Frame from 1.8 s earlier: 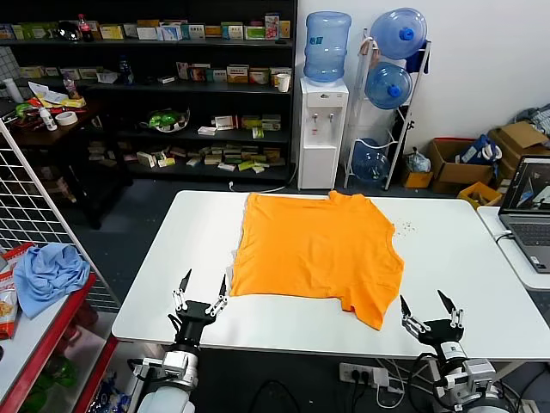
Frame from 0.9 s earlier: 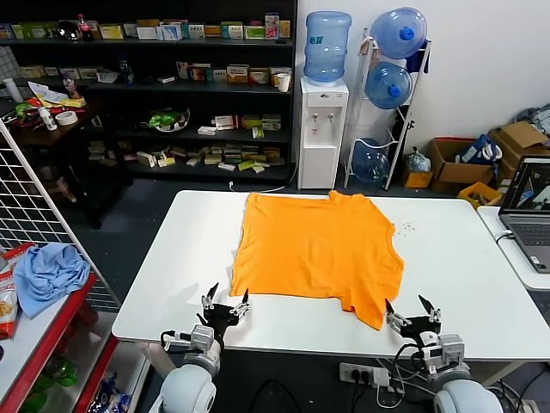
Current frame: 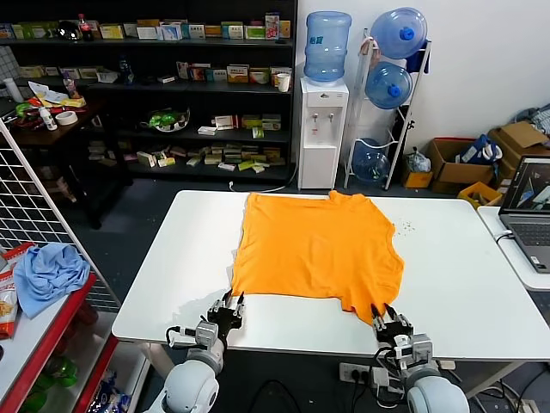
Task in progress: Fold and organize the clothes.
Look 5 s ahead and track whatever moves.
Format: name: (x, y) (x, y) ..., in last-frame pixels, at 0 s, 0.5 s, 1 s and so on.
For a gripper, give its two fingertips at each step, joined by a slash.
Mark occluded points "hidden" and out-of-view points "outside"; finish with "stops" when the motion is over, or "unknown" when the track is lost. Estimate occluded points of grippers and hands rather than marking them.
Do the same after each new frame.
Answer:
orange T-shirt: (320, 251) (320, 251) (321, 252) (321, 255) (325, 267) (327, 271) (326, 263) stops
left gripper: (232, 289)/(243, 292) (235, 291)/(238, 291) (231, 289)/(244, 292) (235, 293)/(240, 294) (229, 300)/(232, 301) (229, 299)/(232, 300) (237, 284)/(240, 285) (238, 272)/(245, 274) (229, 271)/(247, 277) (231, 280)/(246, 285) (233, 290)/(243, 292)
right gripper: (372, 304)/(385, 303) (379, 308)/(382, 309) (379, 309)/(382, 310) (382, 311)/(384, 311) (398, 320)/(400, 321) (408, 315)/(411, 316) (405, 289)/(408, 289) (397, 276)/(405, 274) (392, 286)/(415, 280) (396, 299)/(416, 294) (402, 309)/(415, 307)

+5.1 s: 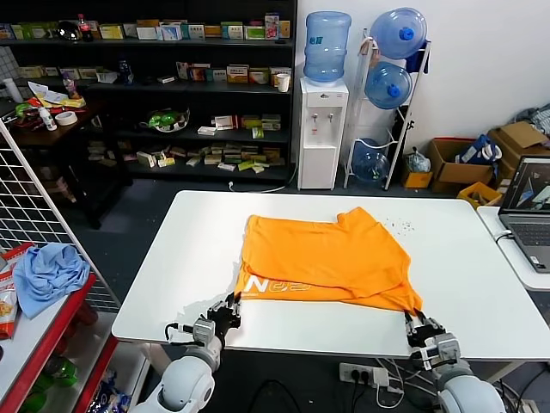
orange T-shirt: (327, 261) (325, 271) (325, 284) stops
left gripper: (234, 292)/(241, 293) (229, 298)/(231, 298) (228, 318)/(230, 318) (230, 291)/(241, 293) (233, 264)/(251, 267) (235, 237)/(261, 242) (241, 234)/(263, 236) (243, 239)/(260, 237) (243, 240)/(253, 239) (240, 237)/(243, 237) (238, 246)/(241, 246)
right gripper: (405, 310)/(415, 309) (417, 316)/(420, 317) (418, 333)/(421, 333) (406, 303)/(417, 302) (394, 273)/(413, 270) (382, 244)/(409, 239) (370, 232)/(395, 230) (363, 238)/(384, 236) (366, 237)/(376, 237) (370, 237)/(374, 237) (382, 237)/(385, 238)

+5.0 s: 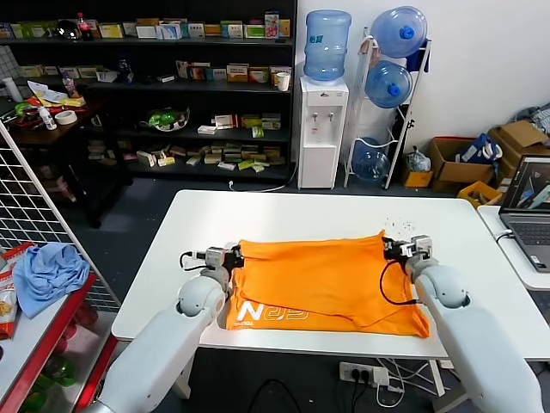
orange T-shirt: (325, 285) (325, 298) (326, 305) (326, 305) (325, 304) (319, 304) (277, 295) (266, 291) (276, 292) (287, 294) (290, 296)
left gripper: (238, 246)/(241, 246) (229, 263)/(232, 263) (235, 284)/(243, 286) (228, 284)/(250, 287) (233, 291)/(254, 293) (236, 292)/(243, 291) (196, 277)/(200, 277) (201, 266)/(205, 266) (252, 274)/(256, 274) (301, 277)/(307, 278) (304, 266)/(326, 266)
right gripper: (382, 237)/(385, 238) (394, 274)/(397, 274) (396, 309)/(406, 306) (389, 317)/(417, 308) (386, 319)/(419, 308) (385, 316)/(419, 306) (382, 310)/(415, 301) (388, 300)/(422, 293) (394, 293)/(429, 288) (393, 291)/(429, 285) (388, 289)/(424, 284)

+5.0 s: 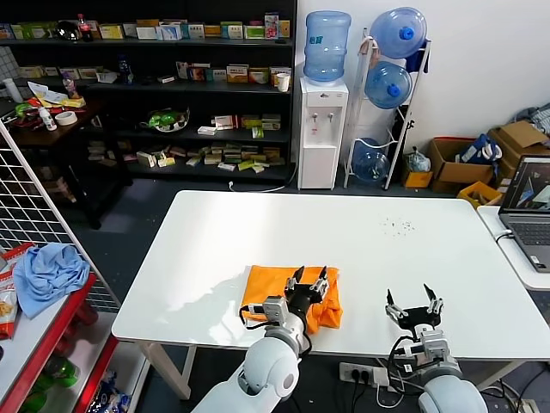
orange T-shirt: (290, 296) (290, 296) (290, 296) (290, 296) (291, 296) (290, 297) (232, 287) (177, 275) (125, 262) (114, 255) (151, 260)
left gripper: (304, 266)/(326, 266) (254, 275)/(284, 277) (245, 282)/(272, 287) (242, 280)/(268, 285) (249, 284)/(269, 287) (254, 288)/(260, 287) (198, 279)/(202, 278) (148, 266)/(151, 265) (107, 247)/(110, 247) (106, 240)/(110, 241) (165, 251)/(168, 253)
right gripper: (388, 289)/(424, 284) (388, 295)/(423, 288) (388, 299)/(424, 292) (389, 298)/(424, 291) (387, 294)/(421, 286) (384, 291)/(419, 283) (376, 285)/(410, 277) (369, 281)/(402, 273) (365, 281)/(398, 272) (365, 283)/(398, 275) (370, 287)/(403, 278)

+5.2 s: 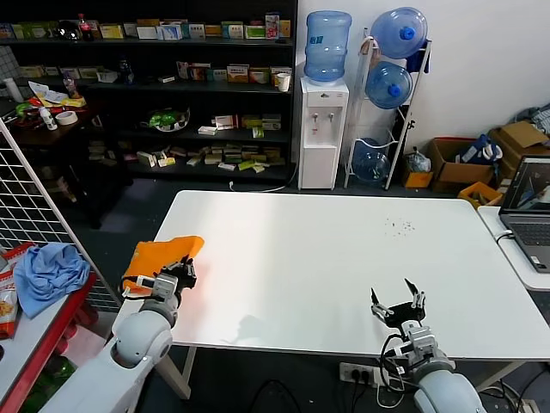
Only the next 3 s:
orange T-shirt: (159, 264) (213, 270) (258, 271) (263, 272) (269, 273) (273, 274) (273, 274)
left gripper: (188, 256)/(192, 258) (253, 266)/(257, 268) (297, 266)/(303, 268) (261, 262)/(276, 266) (225, 259)/(249, 265) (194, 257)/(226, 264) (188, 259)/(220, 269)
right gripper: (372, 287)/(405, 278) (382, 293)/(416, 283) (399, 297)/(433, 287) (394, 286)/(429, 278) (390, 275)/(425, 269) (388, 266)/(423, 261) (394, 262)/(431, 258)

